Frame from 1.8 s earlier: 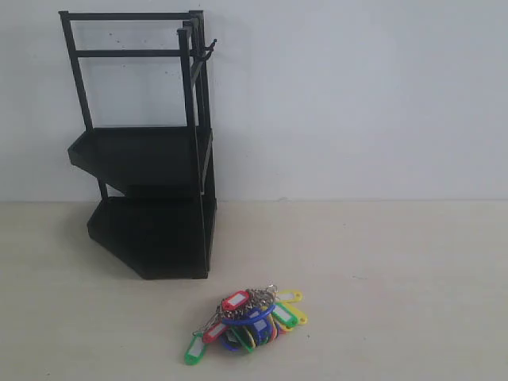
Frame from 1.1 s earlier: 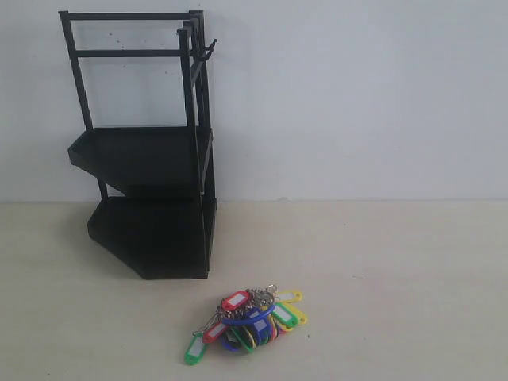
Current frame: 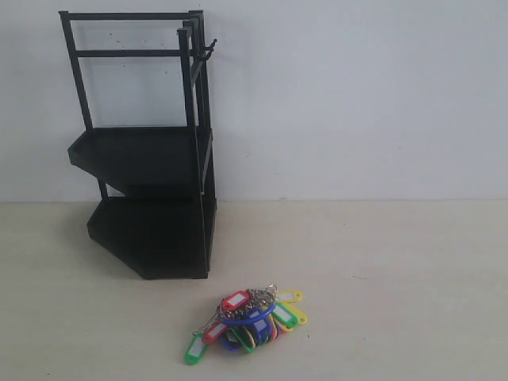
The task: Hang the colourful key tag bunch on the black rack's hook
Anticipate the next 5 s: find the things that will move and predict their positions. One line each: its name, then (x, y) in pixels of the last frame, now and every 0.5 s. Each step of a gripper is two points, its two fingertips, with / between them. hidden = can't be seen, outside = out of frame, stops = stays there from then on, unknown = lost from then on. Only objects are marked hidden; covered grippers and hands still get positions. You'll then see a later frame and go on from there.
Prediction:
colourful key tag bunch: (246, 322) (246, 322) (246, 322) (246, 322) (246, 322) (246, 322) (246, 307) (242, 243) (259, 206) (278, 172) (289, 193)
robot's right gripper: outside outside (345, 250)/(345, 250) (289, 324)/(294, 285) (278, 325)/(276, 288) (258, 336)/(254, 300) (253, 306)/(253, 302) (251, 198)/(255, 198) (291, 126)/(295, 125) (293, 134)/(297, 132) (305, 150)/(309, 148)

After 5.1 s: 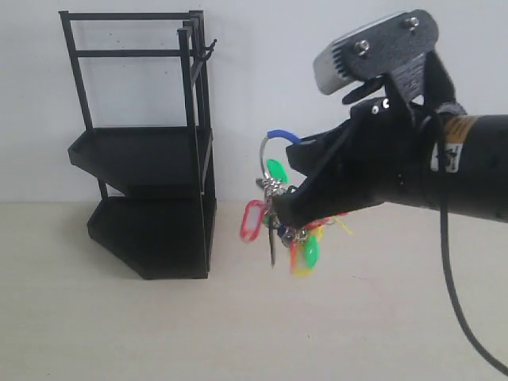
colourful key tag bunch: (291, 208) (247, 198) (261, 158) (271, 123) (248, 114) (242, 106) (236, 105) (225, 113) (211, 121) stops
robot's right gripper: (296, 154)/(299, 152) (271, 135)/(274, 133) (254, 100)/(256, 99) (268, 58)/(271, 58) (263, 59)/(266, 58) (247, 46)/(250, 45) (227, 47)/(230, 46) (224, 57)/(227, 56) (214, 62)/(238, 51) (216, 61)/(246, 52) (219, 72)/(253, 62)

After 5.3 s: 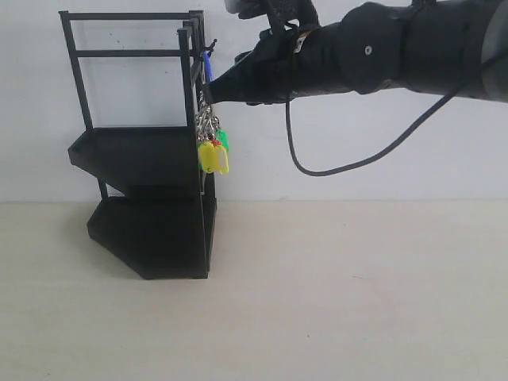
robot's right gripper: (231, 82)/(251, 76) (267, 113)/(267, 113) (413, 209)/(414, 209) (436, 191)/(437, 191) outside outside outside outside outside stops

